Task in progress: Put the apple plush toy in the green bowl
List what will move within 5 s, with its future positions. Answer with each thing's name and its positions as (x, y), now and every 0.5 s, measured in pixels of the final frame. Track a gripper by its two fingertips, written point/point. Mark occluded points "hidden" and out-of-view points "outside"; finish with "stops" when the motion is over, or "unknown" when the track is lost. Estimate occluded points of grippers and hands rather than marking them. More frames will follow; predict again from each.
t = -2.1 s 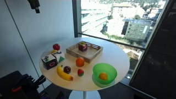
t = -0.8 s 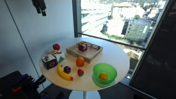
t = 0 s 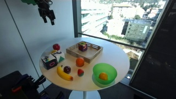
gripper: (53, 25)/(46, 23) (54, 28)/(47, 27) (54, 28)/(47, 27) (54, 30)/(47, 29) (55, 34)/(47, 33) (55, 37)/(47, 36) (56, 40)/(49, 39) (58, 41)/(51, 40) (58, 42)/(51, 41) (59, 43)/(52, 42) (59, 44)/(52, 43)

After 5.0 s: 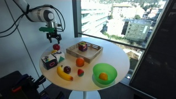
red apple: (56, 47) (56, 47) (56, 47) (56, 47) (57, 47) (58, 46) (59, 45) (60, 43) (61, 42) (63, 43) (65, 42)
gripper: (59, 44)/(52, 43) (59, 44)/(52, 43) (59, 45)/(52, 44) (59, 46)/(52, 45) (60, 46)/(54, 46) (61, 45)/(55, 45) (62, 44)/(57, 43) (63, 41)/(57, 40) (64, 41)/(58, 40) (66, 43)/(61, 41) (68, 42)/(63, 40)

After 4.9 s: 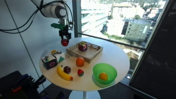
red apple: (65, 43) (64, 42) (65, 42) (65, 42) (67, 41) (70, 43) (72, 44) (75, 47) (79, 49) (82, 51) (86, 53)
gripper: (68, 42)/(63, 41) (67, 42)/(63, 40) (67, 42)/(62, 40) (68, 42)/(63, 40) (71, 41)/(66, 39) (74, 42)/(69, 41) (75, 44)/(70, 42) (75, 45)/(71, 44) (75, 45)/(69, 43) (75, 44)/(69, 42) (72, 41)/(66, 39)

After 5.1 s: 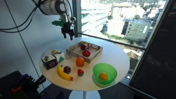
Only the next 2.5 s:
gripper: (71, 40)/(66, 38) (69, 36)/(63, 35) (66, 33)/(60, 31) (62, 29)/(55, 28) (57, 24)/(50, 23) (55, 19)/(48, 18)

